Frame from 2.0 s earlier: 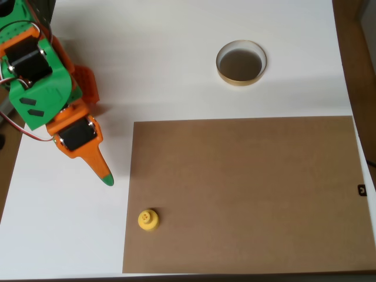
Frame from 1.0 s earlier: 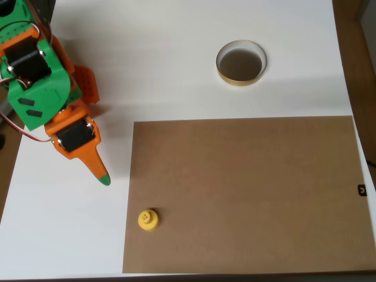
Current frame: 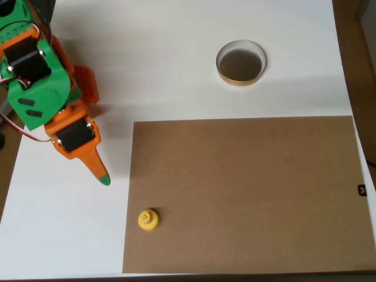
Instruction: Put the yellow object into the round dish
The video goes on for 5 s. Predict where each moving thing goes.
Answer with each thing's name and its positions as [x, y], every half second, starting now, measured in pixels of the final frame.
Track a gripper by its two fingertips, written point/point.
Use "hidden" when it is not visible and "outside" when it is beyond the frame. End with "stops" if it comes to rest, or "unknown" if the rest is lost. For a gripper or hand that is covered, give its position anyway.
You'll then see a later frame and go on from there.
gripper: [108, 184]/[108, 184] [108, 184]/[108, 184] [108, 184]/[108, 184] [108, 184]/[108, 184] [108, 184]/[108, 184] [108, 184]/[108, 184] [108, 184]/[108, 184] [97, 190]/[98, 191] [106, 184]/[114, 190] [117, 187]/[136, 202] [128, 201]/[154, 228]

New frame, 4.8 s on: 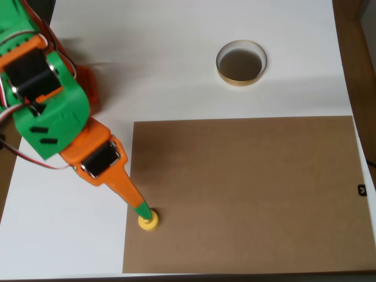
yellow cylindrical peg: [149, 220] [149, 220] [149, 220] [149, 220] hidden hidden hidden [191, 139] [211, 91] [223, 61] [230, 52]
gripper: [122, 195]/[147, 218] [136, 201]/[164, 230] [139, 201]/[165, 229] [139, 210]/[155, 228] [141, 212]/[151, 222] [140, 209]/[149, 218] [160, 181]/[171, 186] [186, 139]/[199, 140] [206, 94]/[218, 91] [217, 66]/[228, 62] [223, 61]/[232, 56]

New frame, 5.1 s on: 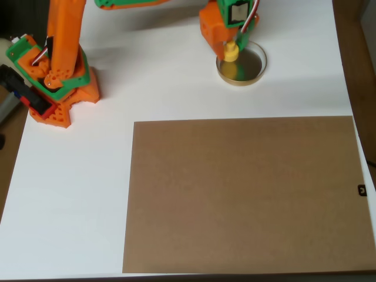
yellow cylindrical peg: [231, 51] [238, 57] [240, 59] stops
gripper: [225, 59]/[234, 54] [231, 64]/[241, 59] [230, 64]/[253, 53] [208, 56]/[233, 40] [186, 87]/[222, 72] [160, 139]/[193, 139] [115, 181]/[129, 191] [93, 199]/[95, 216] [82, 203]/[77, 220] [69, 204]/[62, 221] [68, 199]/[68, 201]

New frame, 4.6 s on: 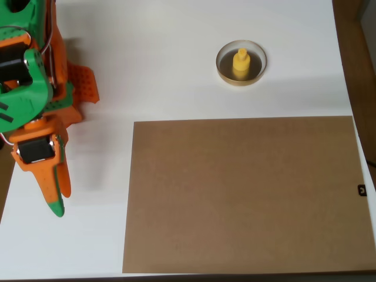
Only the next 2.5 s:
gripper: [69, 202]/[64, 216] [68, 200]/[68, 202] stops

